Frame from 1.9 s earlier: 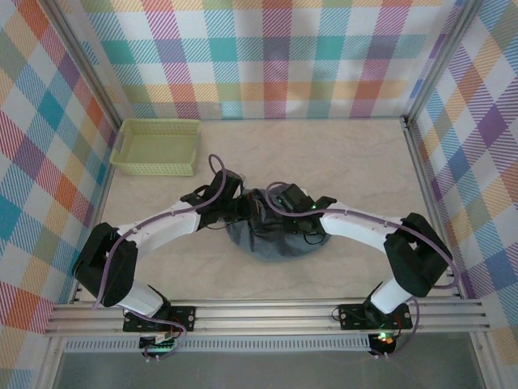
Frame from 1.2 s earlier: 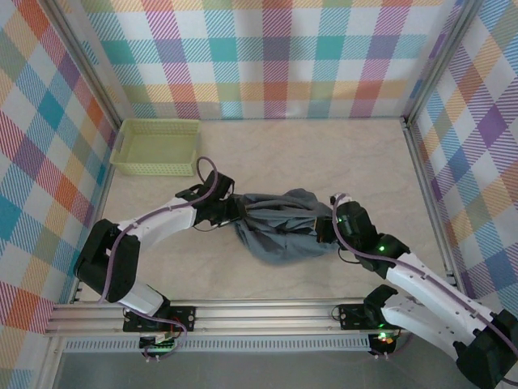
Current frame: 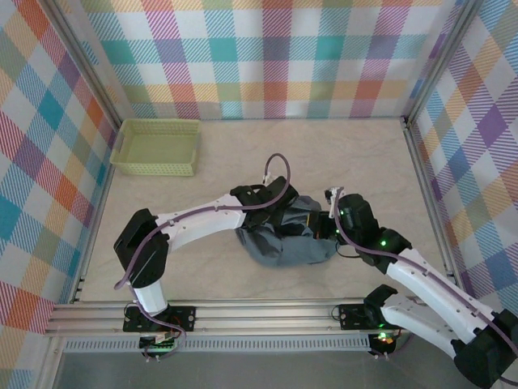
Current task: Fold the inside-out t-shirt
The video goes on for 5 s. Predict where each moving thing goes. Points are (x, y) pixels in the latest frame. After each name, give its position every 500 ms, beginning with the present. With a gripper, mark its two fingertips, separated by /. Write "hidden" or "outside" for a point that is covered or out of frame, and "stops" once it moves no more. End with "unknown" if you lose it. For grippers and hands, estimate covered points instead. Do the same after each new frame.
grey t-shirt: (286, 229) (287, 213) (281, 219) (279, 220) (277, 219) (277, 217) (279, 218) (281, 219) stops
robot's left gripper: (268, 208)/(269, 208) (271, 185)/(271, 185) (257, 193)/(258, 193) (256, 196)/(257, 196) (254, 196)/(254, 196) (237, 191)/(238, 190) (247, 201)/(260, 204) (266, 212)/(278, 215) (269, 212)/(283, 213) (277, 217)/(287, 218) (276, 215)/(276, 215)
robot's right gripper: (309, 217)/(311, 216) (315, 184)/(319, 184) (285, 213)/(302, 209) (277, 218)/(289, 216) (274, 208)/(274, 208) (280, 197)/(281, 197) (288, 209)/(289, 209) (286, 213)/(287, 213) (292, 218)/(292, 218) (290, 223)/(291, 223) (306, 218)/(306, 218)

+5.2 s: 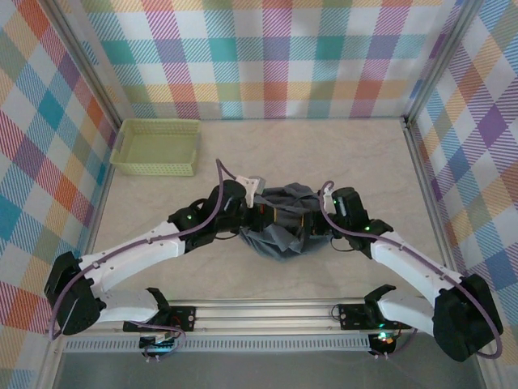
robot's left gripper: (275, 213)/(276, 213) (279, 220)/(279, 220) (280, 219)/(280, 219) (280, 219)/(280, 219) (280, 219)/(280, 219) (280, 218)/(280, 218) (279, 220)/(279, 220) (279, 221)/(280, 221) (279, 221)/(280, 221) (269, 220)/(282, 221) (247, 218)/(265, 219)
robot's right gripper: (304, 219)/(307, 219) (292, 235)/(304, 231) (282, 244)/(293, 240) (283, 237)/(292, 235) (285, 235)/(288, 233) (290, 233)/(290, 233) (293, 234)/(294, 233) (291, 237)/(294, 236) (292, 237)/(293, 237) (309, 239)/(309, 239) (334, 222)/(335, 222)

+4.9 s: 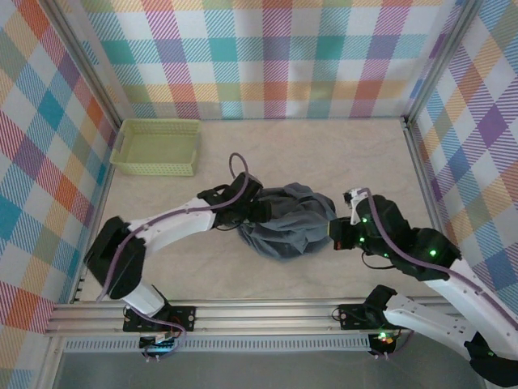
grey t-shirt: (287, 220) (288, 221) (288, 221) (289, 228) (289, 230) (276, 200) (259, 193) (252, 203) (255, 200) (251, 197) (248, 193)
robot's left gripper: (247, 212)/(266, 212) (245, 222)/(262, 223) (248, 220)/(260, 221) (252, 219)/(260, 220) (254, 219)/(256, 219) (244, 196)/(245, 196) (236, 164)/(237, 164) (259, 188)/(259, 188) (269, 163)/(270, 163) stops
robot's right gripper: (329, 225)/(330, 225) (338, 227)/(339, 227) (338, 198)/(339, 198) (314, 237)/(323, 237) (294, 268)/(308, 267) (312, 213)/(313, 213) (316, 193)/(317, 192) (314, 213)/(329, 213) (306, 248)/(327, 250) (287, 245)/(302, 244) (284, 236)/(285, 236)

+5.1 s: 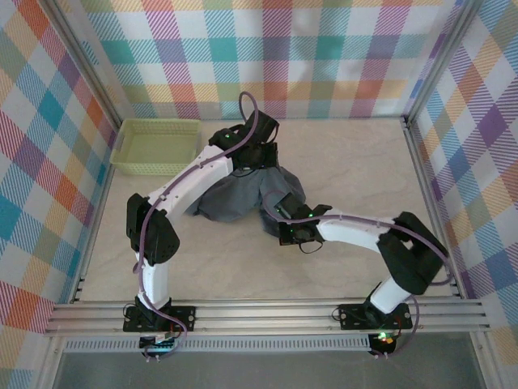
grey t-shirt: (248, 193) (260, 199) (272, 204) (281, 209) (281, 209) (281, 209) (281, 198) (279, 173) (276, 192) (274, 201) (275, 200)
robot's left gripper: (266, 159)/(267, 159) (261, 154)/(261, 154) (271, 171)/(272, 171) (266, 192)/(283, 191) (235, 178)/(253, 176) (240, 176)/(242, 176) (226, 158)/(227, 158) (187, 176)/(187, 176) (192, 195)/(199, 193) (245, 195)/(262, 197) (264, 208)/(276, 211)
robot's right gripper: (286, 236)/(287, 236) (298, 218)/(299, 218) (337, 224)/(337, 225) (372, 221)/(373, 222) (312, 206)/(336, 211) (283, 187)/(299, 190) (298, 173)/(298, 173) (325, 162)/(326, 162) (322, 181)/(323, 181) (304, 155)/(321, 156) (304, 205)/(322, 207)

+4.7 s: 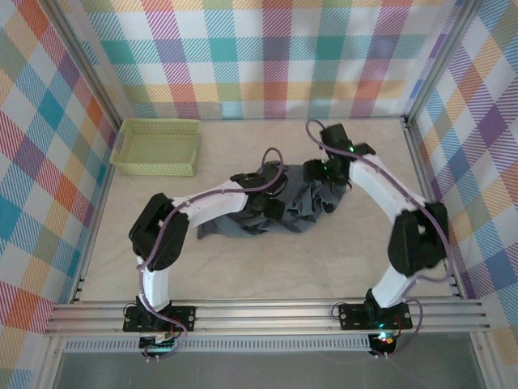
grey t-shirt: (274, 202) (276, 199) (272, 200) (272, 214) (271, 220) (271, 224) stops
robot's left gripper: (260, 208)/(276, 213) (268, 208)/(271, 208) (256, 191)/(257, 191) (247, 197)/(248, 197) (249, 207)/(265, 208) (259, 223)/(265, 223) (255, 241)/(255, 241) (254, 233)/(265, 233) (256, 223)/(270, 224) (252, 228)/(266, 229) (251, 240)/(261, 239)
robot's right gripper: (308, 177)/(328, 179) (303, 209)/(315, 211) (320, 195)/(321, 195) (323, 209)/(324, 209) (317, 210)/(337, 211) (306, 212)/(320, 213) (311, 204)/(312, 204) (302, 209)/(317, 209) (304, 240)/(314, 240) (300, 231)/(317, 234) (274, 222)/(285, 222)

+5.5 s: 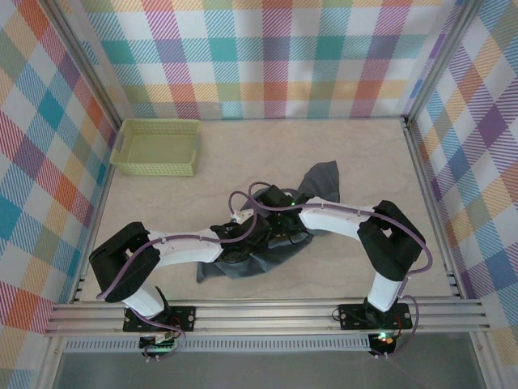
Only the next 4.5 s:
robot's left gripper: (252, 241)/(262, 240) (245, 236)/(254, 234) (249, 227)/(258, 227) (264, 229)/(278, 233) (267, 226)/(271, 227) (262, 228)/(265, 229) (263, 229)/(269, 231) (268, 231)/(272, 232) (266, 229)/(267, 229) (266, 236)/(274, 238)
robot's right gripper: (279, 228)/(284, 227) (286, 214)/(286, 214) (286, 216)/(286, 215) (283, 214)/(283, 214) (285, 213)/(286, 213) (288, 214)/(289, 214) (287, 215)/(288, 214) (287, 215)/(288, 215) stops

